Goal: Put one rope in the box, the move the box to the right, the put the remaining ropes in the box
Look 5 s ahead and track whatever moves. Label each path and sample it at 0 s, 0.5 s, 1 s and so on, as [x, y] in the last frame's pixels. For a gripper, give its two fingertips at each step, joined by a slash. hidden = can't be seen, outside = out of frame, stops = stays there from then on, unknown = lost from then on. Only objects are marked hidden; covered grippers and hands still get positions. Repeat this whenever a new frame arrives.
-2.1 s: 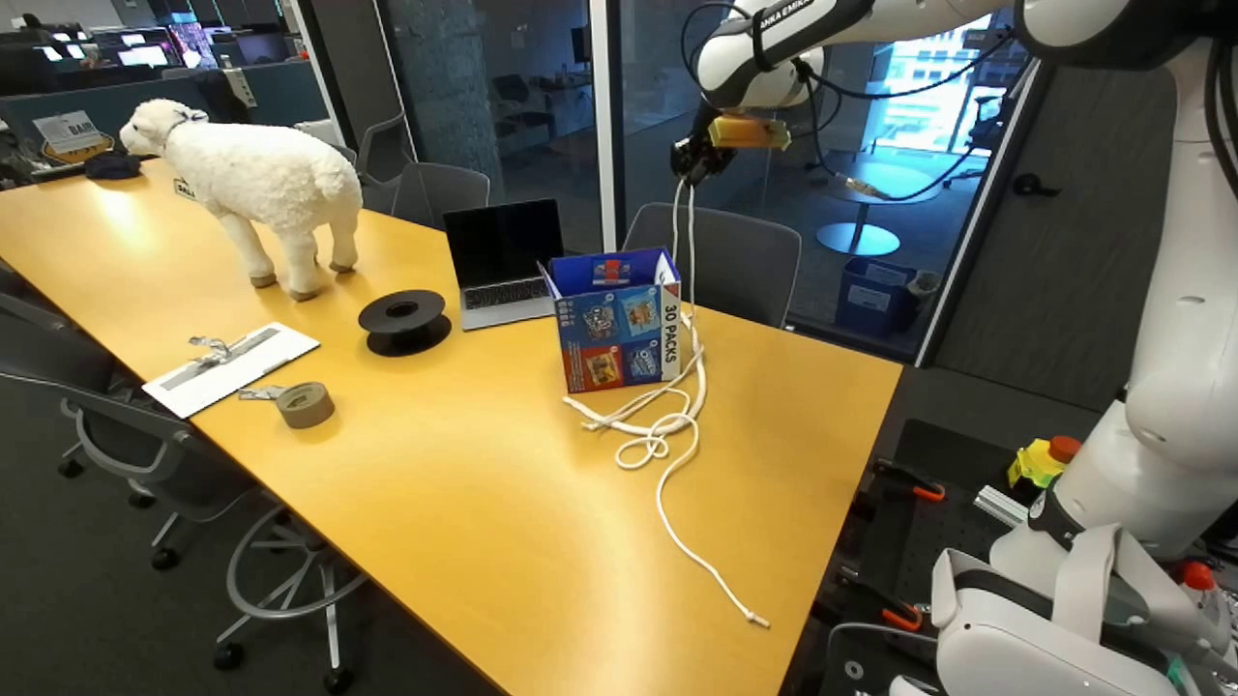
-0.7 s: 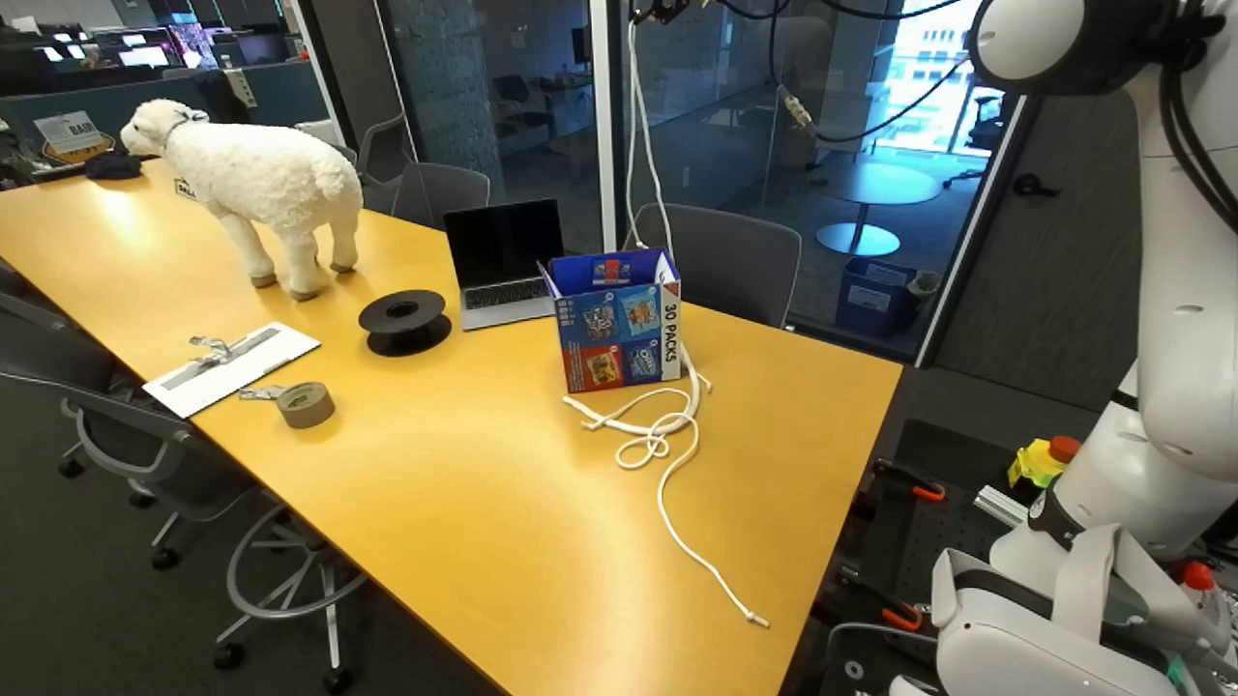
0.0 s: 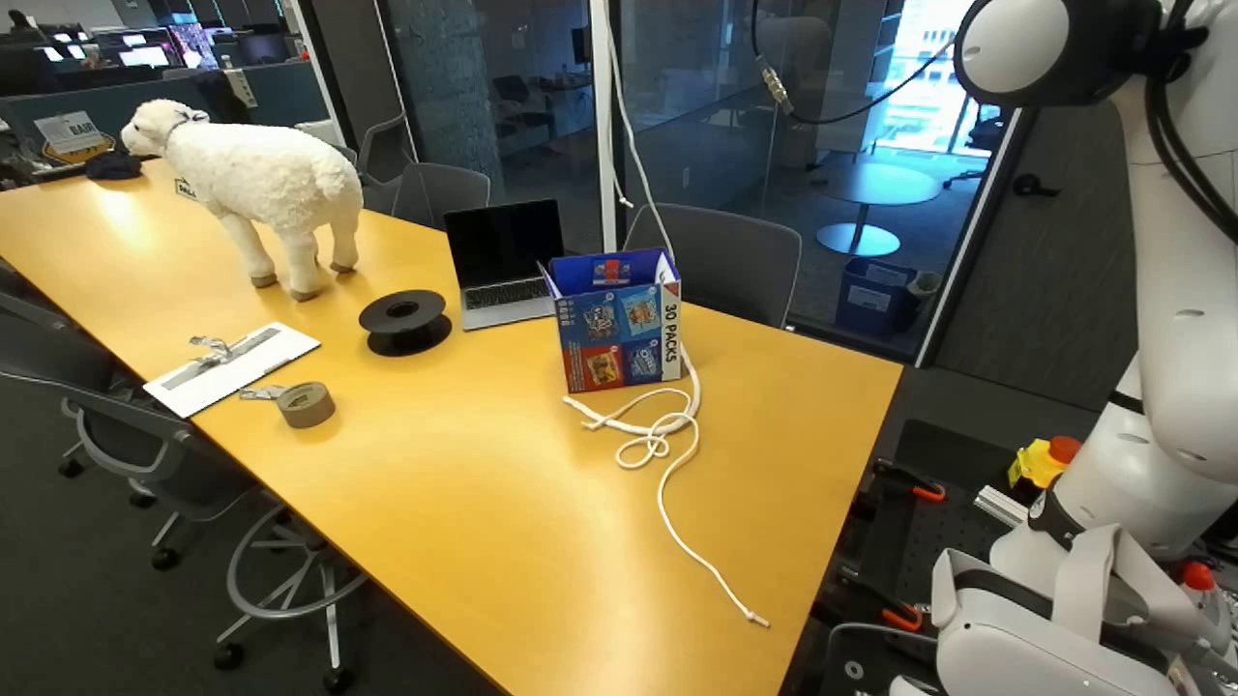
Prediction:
thin white rope: [636, 166] [628, 172] [620, 177] [611, 176] [615, 161] [619, 170] [609, 199] [615, 242] [621, 265] [625, 254] [629, 251]
gripper: outside outside [568, 8]/[562, 2] [570, 10]/[564, 4] outside outside [576, 47]/[570, 41] [580, 121]/[575, 116] [590, 151]/[585, 147] [601, 123]/[595, 119] [606, 127]/[600, 124]

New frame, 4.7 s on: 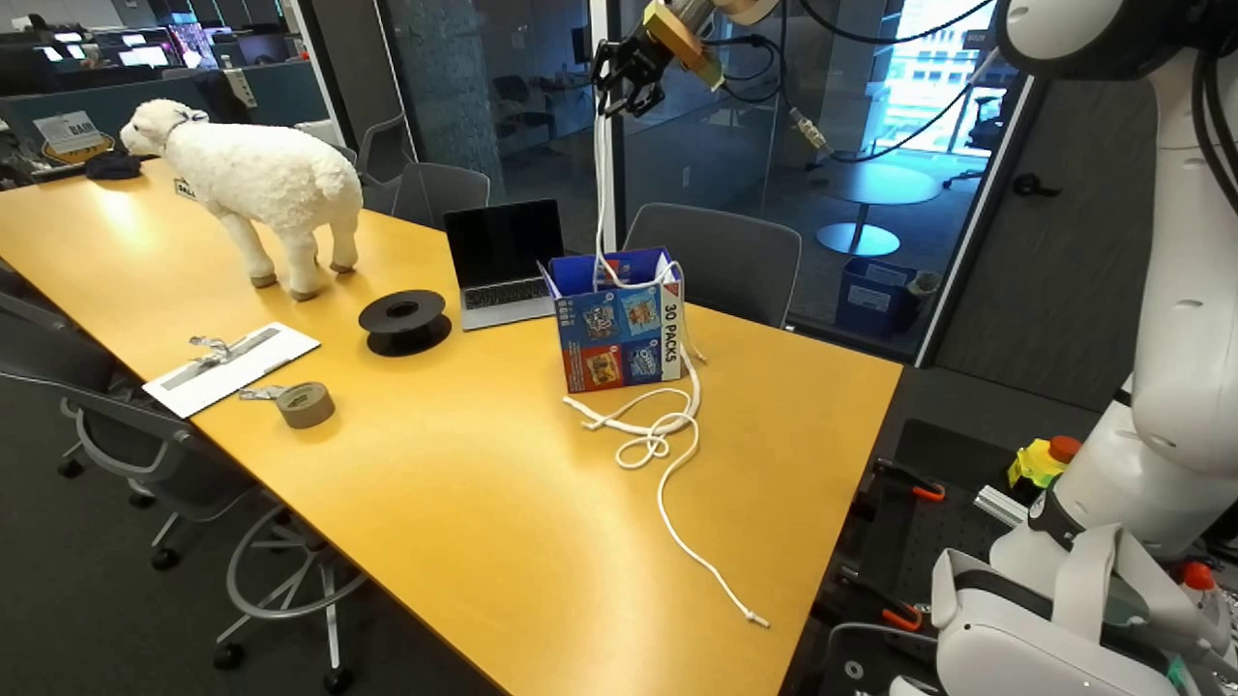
thin white rope: [627, 249] [629, 251] [632, 254] [633, 259] [626, 276] [625, 297] [628, 310] [631, 323] stops
gripper: [604, 119]/[598, 116] [606, 133]/[601, 130] [614, 125]/[608, 122] [606, 136]/[601, 134] [585, 172]/[579, 170] [600, 220]/[594, 219] [609, 258]/[603, 258] [634, 274]/[606, 275] [661, 223]/[625, 223] [710, 216]/[685, 217] [709, 294]/[694, 305]

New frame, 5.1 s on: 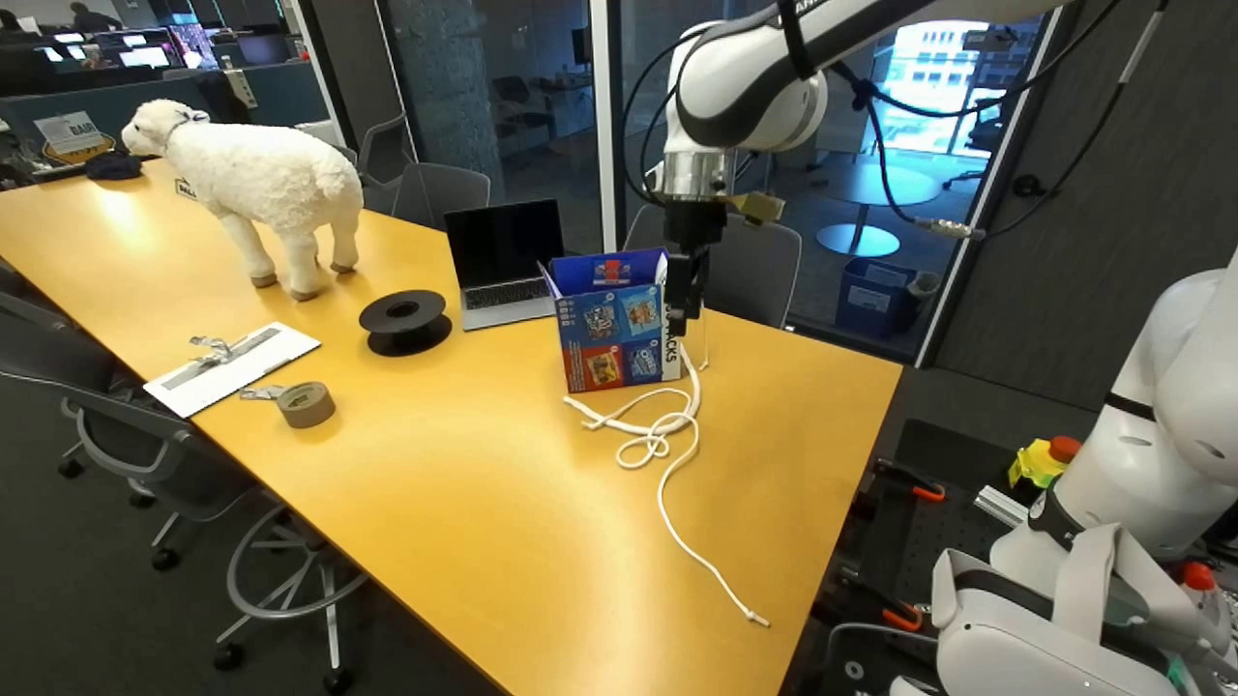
gripper: [692, 318]/[679, 334] [654, 393]/[647, 421] [641, 400]/[637, 434] [650, 405]/[650, 443] [648, 402]/[649, 442] [648, 420]/[652, 458] stops

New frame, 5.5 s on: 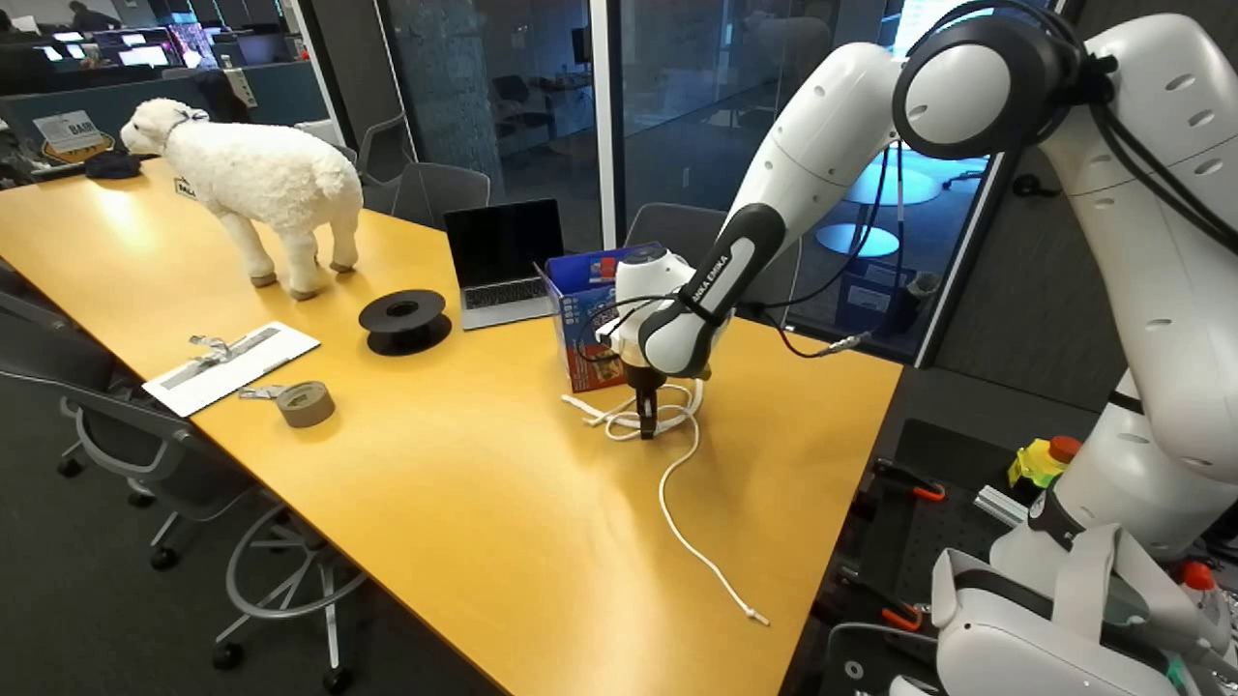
thin white rope with knotted end: [665, 458] [667, 454] [674, 407] [669, 323] [662, 266] [657, 226] [655, 198] [648, 176] [624, 149] [605, 118] [603, 126]
thick white rope: [654, 402] [654, 398] [662, 355] [673, 274] [667, 221] [652, 184] [654, 168] [650, 153] [619, 123] [606, 95] [599, 104]
gripper: [645, 425]/[647, 438] [648, 425]/[648, 431] [663, 355]/[662, 360] [672, 237]/[669, 241] [658, 160]/[653, 163] [650, 115]/[643, 116] [649, 88]/[641, 86] [640, 68]/[634, 64] [618, 31]/[613, 25] outside outside

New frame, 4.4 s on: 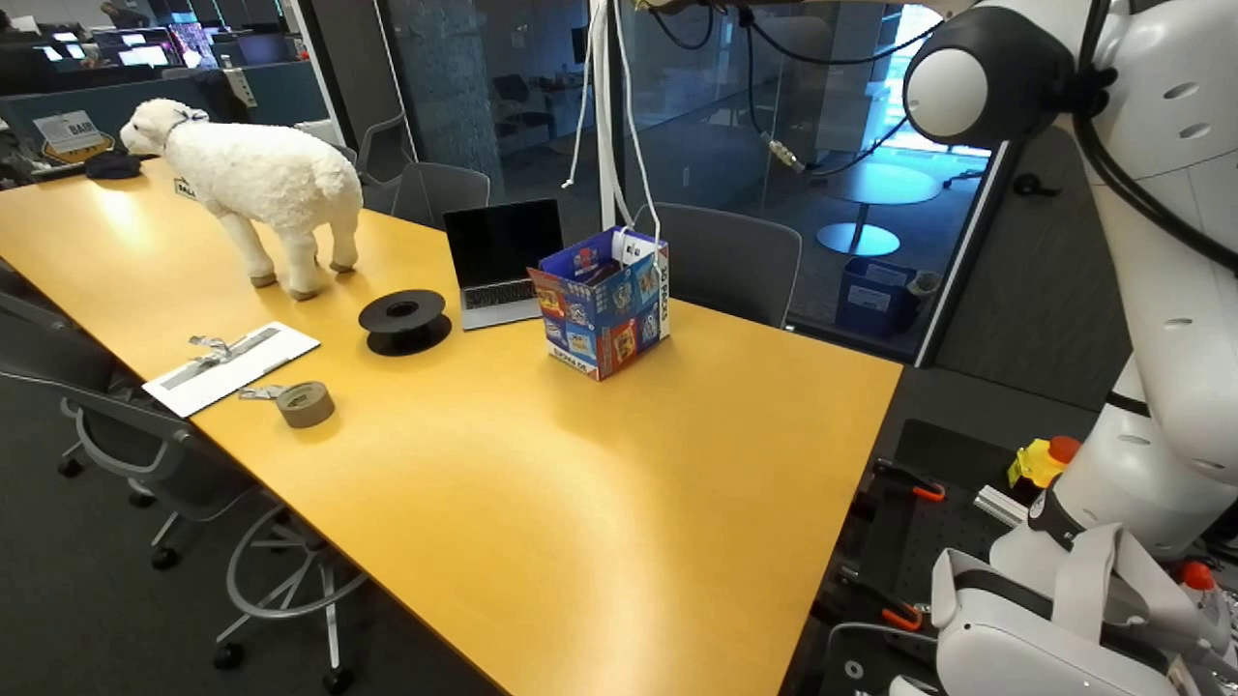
thin white rope with knotted end: [606, 118] [604, 120] [602, 165] [600, 214] [598, 263] [604, 280] [609, 298] [620, 303] [629, 308] stops
thick white rope: [607, 95] [600, 98] [595, 138] [589, 180] [584, 222] [592, 243] [600, 263] [609, 266] [618, 269] [613, 268] [605, 277]
gripper: outside outside [575, 45]/[569, 38] [565, 119]/[558, 114] [578, 170]/[571, 166] [594, 196]/[586, 194] [599, 230]/[592, 229] [613, 232]/[606, 231] [641, 232]/[635, 230] [632, 233]/[626, 232] [611, 246]/[605, 244]

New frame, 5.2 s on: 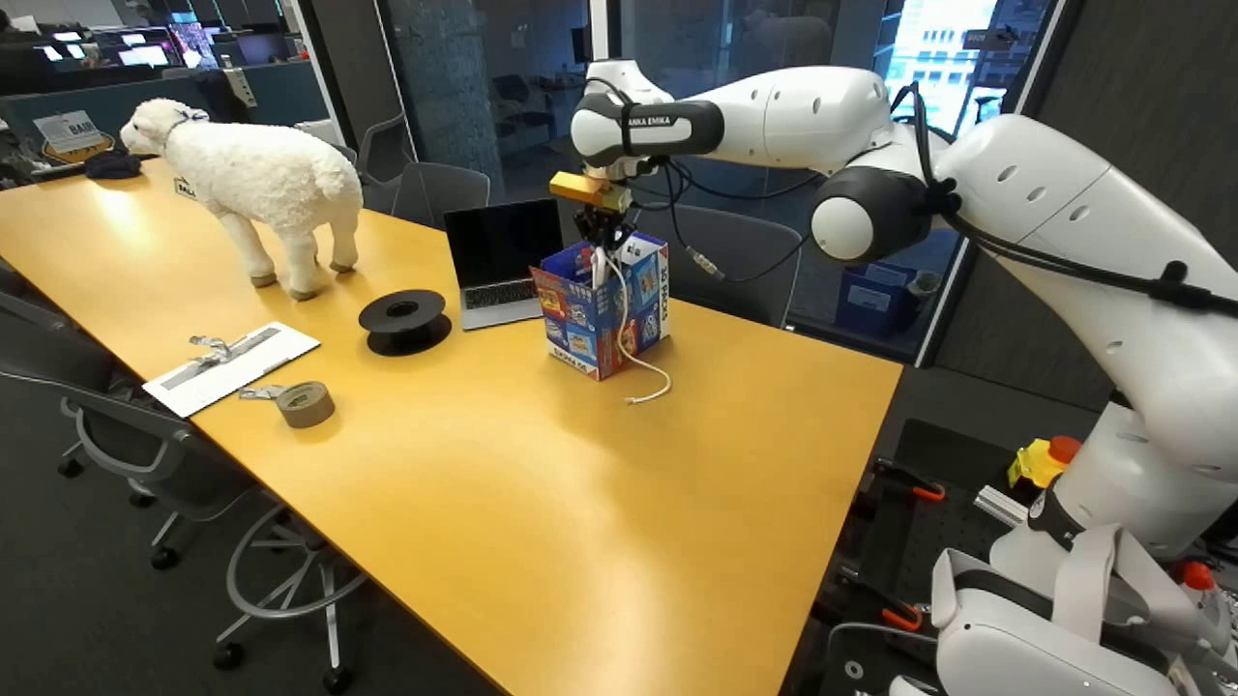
blue cardboard snack box: [602, 302] [602, 302] [602, 302] [602, 302] [602, 302] [602, 302] [602, 302] [602, 302] [598, 295] [590, 278] [582, 261]
thin white rope: [617, 309] [617, 309] [617, 309] [617, 309] [617, 309] [617, 309] [617, 309] [617, 309] [615, 303] [609, 288] [604, 273]
thin white rope with knotted end: [621, 319] [621, 324] [622, 327] [623, 329] [623, 329] [623, 329] [623, 329] [623, 329] [617, 322] [601, 306] [586, 290]
thick white rope: [602, 284] [603, 290] [607, 291] [609, 292] [609, 292] [609, 292] [609, 292] [609, 292] [605, 284] [596, 265] [586, 246]
gripper: [607, 263]/[601, 262] [615, 279]/[605, 276] [635, 257]/[604, 250] [637, 215]/[598, 207] [640, 220]/[601, 212] [642, 226]/[605, 219] [653, 225]/[617, 218] [656, 229]/[620, 221] [656, 235]/[621, 226] [654, 234]/[634, 229] [661, 233]/[657, 232]

